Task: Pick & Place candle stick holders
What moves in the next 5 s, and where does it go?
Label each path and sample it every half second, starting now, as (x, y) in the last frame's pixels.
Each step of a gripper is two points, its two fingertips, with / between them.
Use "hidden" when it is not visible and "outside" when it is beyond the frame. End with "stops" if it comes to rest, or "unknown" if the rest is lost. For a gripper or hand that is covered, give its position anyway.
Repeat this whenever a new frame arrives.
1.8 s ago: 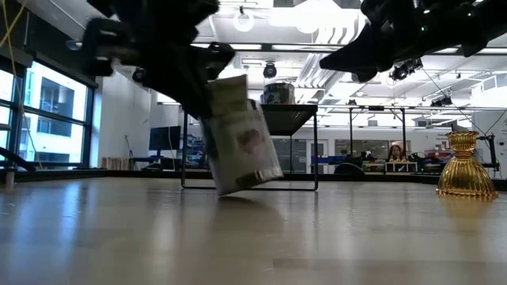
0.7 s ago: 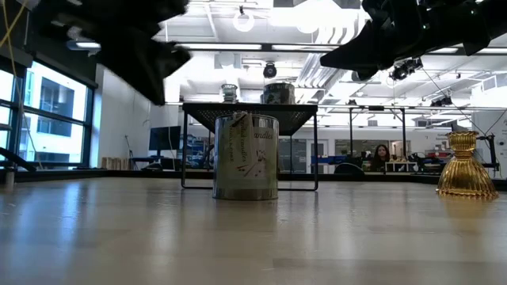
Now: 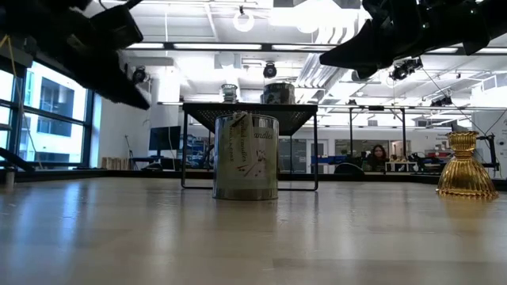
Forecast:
scented candle tin with tag: (246, 157) (246, 157) (246, 157) (246, 157) (255, 157) (287, 158) (322, 158) stops
robot's left gripper: (151, 107)/(151, 107) (177, 107)/(177, 107) (176, 113)/(176, 113) stops
robot's right gripper: (319, 58)/(319, 58) (314, 53)/(314, 53) (308, 92)/(309, 93) (266, 112)/(273, 120) (276, 125)/(277, 126) (308, 123)/(309, 124) (340, 114)/(347, 117) (347, 76)/(343, 84) (339, 85)/(322, 91) (360, 107)/(326, 96) (339, 123)/(309, 107)

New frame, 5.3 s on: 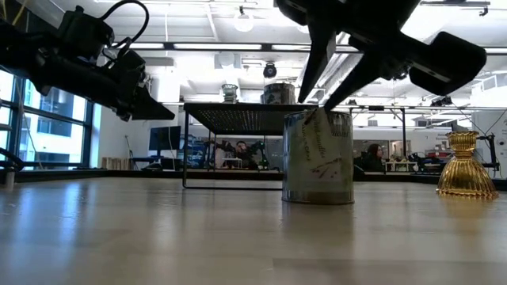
scented candle tin with tag: (318, 158) (318, 158) (318, 158) (327, 157) (332, 157) (330, 157) (321, 157) (293, 92) (276, 62) (283, 87) (283, 89)
robot's right gripper: (319, 112)/(302, 101) (297, 100)/(296, 99) (273, 97)/(273, 97) (312, 110)/(303, 112) (337, 78)/(325, 85) (348, 120)/(334, 121) (330, 115)/(329, 115) (293, 33)/(293, 33) (280, 36)/(280, 36) (281, 65)/(281, 66) (284, 71)/(284, 71)

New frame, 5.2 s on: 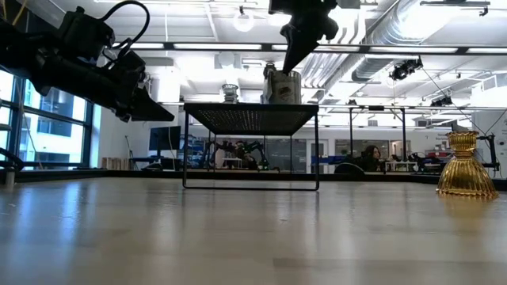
robot's left gripper: (174, 117)/(174, 117) (174, 117)/(174, 117) (174, 118)/(174, 118) (181, 108)/(181, 108) (147, 63)/(147, 63) outside outside outside outside outside (100, 32)/(107, 18)
robot's right gripper: (285, 72)/(285, 72) (284, 70)/(282, 70) (300, 47)/(299, 49) (313, 52)/(313, 52) (328, 65)/(328, 65) (343, 57)/(343, 57) stops

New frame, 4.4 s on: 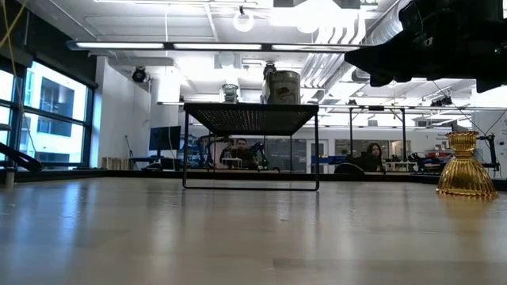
clear glass candlestick holder: hidden (103, 43) (171, 58) (212, 81) (225, 87) (223, 87) (222, 88) (214, 89) stops
robot's left gripper: outside (46, 31)/(53, 16) (185, 59)/(189, 51) (211, 79)/(215, 74) (218, 80)/(222, 76) (218, 80)/(222, 78) (214, 84)/(218, 81) (216, 84)/(220, 80) (219, 64)/(222, 61) (164, 60)/(165, 59) (190, 101)/(190, 101)

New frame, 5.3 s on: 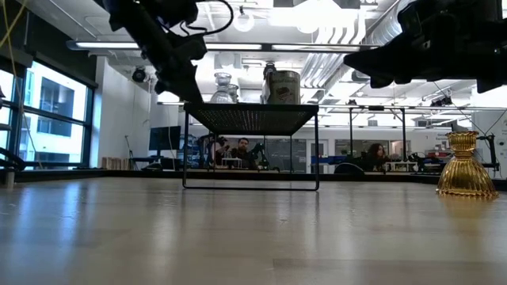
robot's left gripper: (203, 107)/(203, 107) (210, 101)/(210, 101) (200, 82)/(200, 82) (188, 78)/(188, 78) (188, 79)/(188, 79) (188, 80)/(188, 80) (187, 82)/(187, 82) (187, 83)/(187, 83) (181, 87)/(181, 87) (181, 84)/(181, 84) (180, 83)/(180, 83)
robot's right gripper: (344, 58)/(344, 58) (344, 58)/(344, 58) (322, 67)/(322, 67) (288, 83)/(288, 83) (287, 84)/(287, 84) (284, 87)/(284, 87) (284, 86)/(284, 86) (287, 79)/(287, 79) (332, 41)/(332, 41) (355, 17)/(355, 18) (396, 70)/(396, 70)

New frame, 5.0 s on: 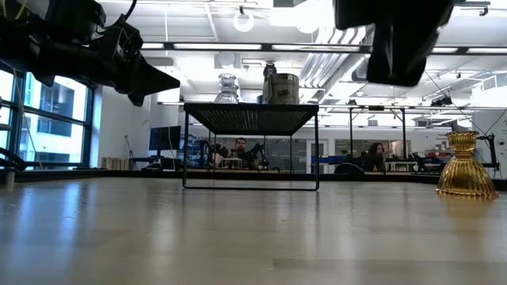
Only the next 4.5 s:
robot's right gripper: (396, 70)/(396, 70) (426, 120)/(426, 120) (387, 87)/(387, 87) (317, 30)/(317, 30) (332, 16)/(332, 16) (380, 60)/(380, 60) outside outside outside outside

